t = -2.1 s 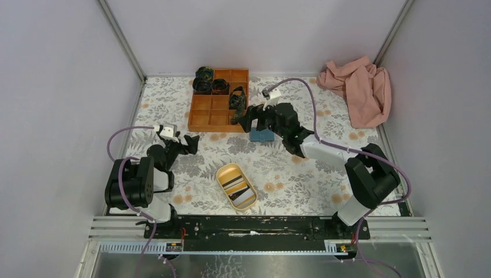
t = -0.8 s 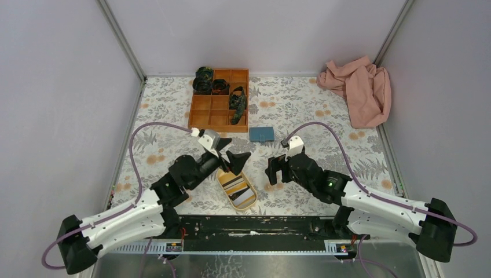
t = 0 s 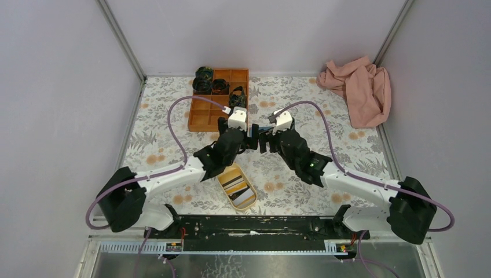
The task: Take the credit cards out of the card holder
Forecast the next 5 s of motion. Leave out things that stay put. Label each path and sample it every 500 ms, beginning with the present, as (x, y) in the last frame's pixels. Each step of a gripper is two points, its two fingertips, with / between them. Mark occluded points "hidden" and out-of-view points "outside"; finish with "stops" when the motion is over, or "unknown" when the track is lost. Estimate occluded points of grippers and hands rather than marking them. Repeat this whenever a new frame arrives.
yellow oval tray with cards: (236, 187) (236, 187) (236, 187) (236, 187) (236, 187) (239, 186) (245, 182) (249, 177) stops
robot's left gripper: (235, 128)/(256, 133) (225, 134)/(246, 135) (219, 136)/(239, 132) (222, 135)/(232, 132) (205, 140)/(223, 130) (201, 139)/(218, 129) (203, 138)/(221, 128) (215, 135)/(234, 132) (231, 139)/(247, 146) (230, 149)/(240, 155) (232, 153)/(243, 160)
robot's right gripper: (259, 135)/(277, 128) (260, 141)/(280, 134) (266, 138)/(285, 134) (260, 146)/(276, 141) (239, 164)/(247, 155) (238, 170)/(239, 169) (243, 162)/(243, 162) (252, 153)/(264, 146) (277, 140)/(295, 136) stops

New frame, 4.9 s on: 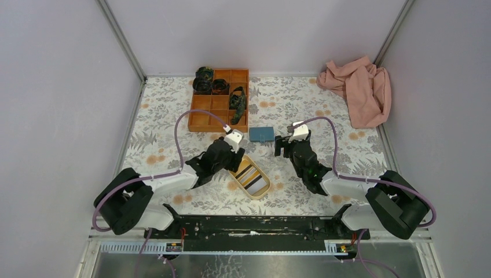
yellow oval tray with cards: (249, 177) (253, 170) (252, 165) (248, 161) (245, 157) (243, 156) (240, 157) (234, 160) stops
robot's left gripper: (231, 153)/(242, 160) (234, 156)/(237, 158) (229, 152)/(229, 152) (211, 151)/(222, 152) (205, 146)/(226, 146) (208, 147)/(228, 146) (205, 146)/(225, 144) (207, 146)/(227, 145) (222, 152)/(239, 153) (210, 148)/(228, 145) (215, 150)/(234, 150)
robot's right gripper: (277, 138)/(295, 135) (277, 138)/(294, 135) (278, 138)/(295, 135) (278, 140)/(294, 137) (278, 137)/(278, 137) (270, 148)/(270, 148) (262, 155)/(262, 155) (257, 158)/(257, 158) (271, 145)/(285, 142) stops

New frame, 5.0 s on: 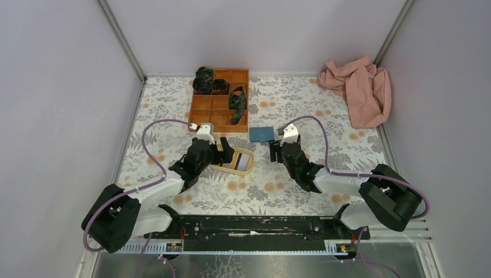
yellow oval tray with cards: (232, 160) (232, 160) (226, 159) (226, 159) (222, 158) (215, 157) stops
robot's left gripper: (216, 150)/(234, 150) (212, 151)/(230, 150) (200, 149)/(219, 146) (211, 150)/(229, 149) (201, 152)/(221, 149) (196, 150)/(215, 145) (211, 136)/(229, 131) (213, 139)/(231, 134) stops
robot's right gripper: (272, 146)/(287, 142) (272, 146)/(287, 142) (272, 146)/(287, 142) (272, 145)/(287, 142) (272, 145)/(287, 142) (271, 144)/(285, 141) (257, 132)/(274, 126) (246, 146)/(261, 135) (254, 139)/(263, 133) (262, 136)/(262, 136) (259, 124)/(259, 124)

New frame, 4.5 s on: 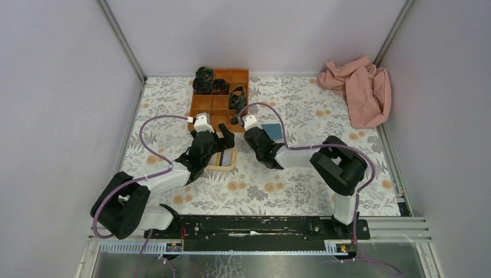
blue card holder: (269, 132) (271, 134) (273, 137) (277, 138) (283, 136) (285, 140) stops
robot's right gripper: (262, 135)/(262, 135) (260, 124)/(260, 124) (274, 145)/(274, 145) (284, 139)/(284, 139) (291, 137)/(291, 137) (299, 144)/(305, 147) (303, 135)/(303, 135) (297, 131)/(297, 131) (295, 144)/(299, 145) (293, 145)/(297, 146) (275, 137)/(285, 138)

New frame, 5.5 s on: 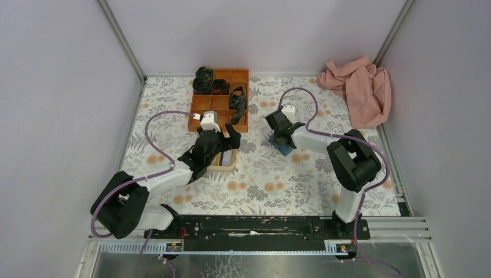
blue card holder: (282, 143) (282, 147) (279, 150) (275, 158) (270, 165) (270, 167) (274, 157) (270, 146) stops
robot's right gripper: (282, 139)/(283, 139) (284, 143)/(284, 143) (284, 133)/(284, 133) (274, 143)/(274, 143) (268, 172)/(268, 172) (260, 173)/(272, 169) (266, 162)/(278, 159) (262, 152)/(273, 150) (265, 148)/(275, 146) (258, 137)/(268, 135) (267, 150)/(273, 149)

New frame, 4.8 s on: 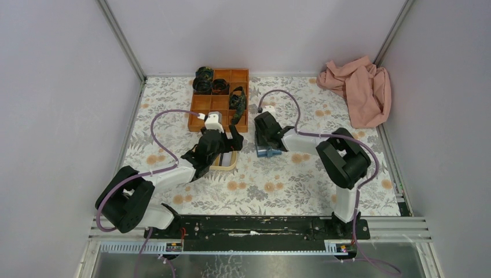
blue card holder: (268, 142) (269, 145) (270, 147) (271, 147) (270, 143) (277, 154) (279, 159) (281, 160) (281, 156) (278, 155) (279, 162)
robot's left gripper: (225, 138)/(243, 137) (227, 139)/(245, 138) (228, 139)/(246, 138) (228, 140)/(246, 139) (228, 140)/(246, 140) (240, 142)/(250, 143) (266, 153)/(276, 161) (265, 147)/(276, 155) (276, 149)/(276, 149) (260, 151)/(260, 151) (265, 169)/(265, 169)
robot's right gripper: (260, 140)/(267, 139) (274, 149)/(282, 147) (268, 145)/(277, 143) (266, 140)/(275, 138) (265, 137)/(273, 135) (276, 157)/(285, 155) (279, 162)/(287, 160) (279, 164)/(287, 163) (280, 164)/(288, 163) (278, 160)/(287, 159) (271, 158)/(276, 157)

